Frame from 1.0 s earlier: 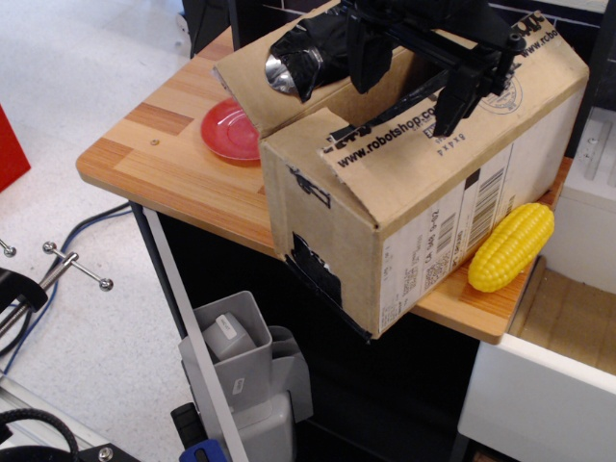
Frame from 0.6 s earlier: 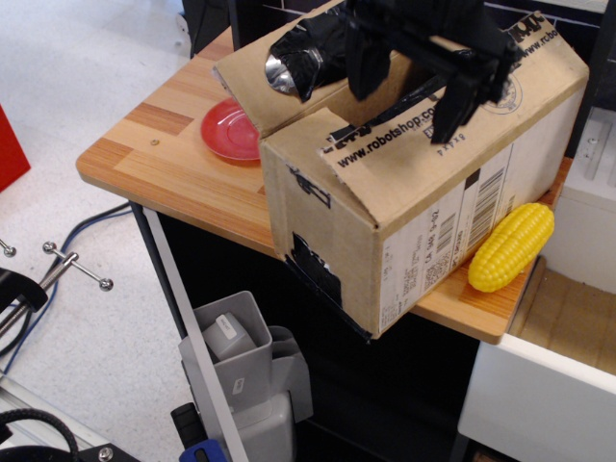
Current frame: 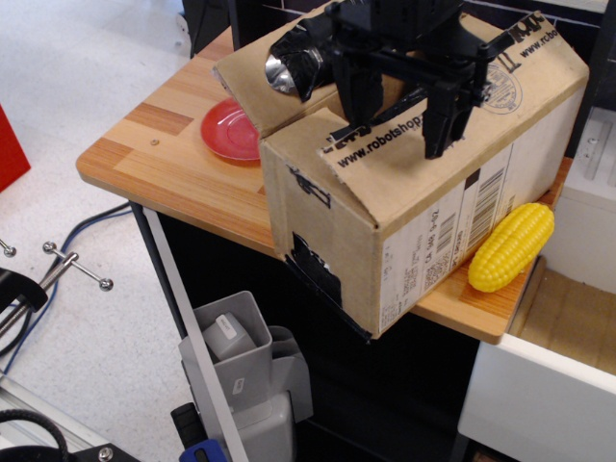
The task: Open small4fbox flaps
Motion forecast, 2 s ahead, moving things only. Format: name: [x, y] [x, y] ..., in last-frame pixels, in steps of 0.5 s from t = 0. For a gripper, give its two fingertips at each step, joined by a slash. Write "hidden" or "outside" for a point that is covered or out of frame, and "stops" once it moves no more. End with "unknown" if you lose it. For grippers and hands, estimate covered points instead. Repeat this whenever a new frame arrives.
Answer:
cardboard box: [406, 159] [409, 160] [420, 169] stops
black robot gripper: [359, 128]/[434, 158] [365, 136]/[449, 167] [402, 154]/[499, 172] [449, 167]/[551, 202] [507, 185]/[614, 232]

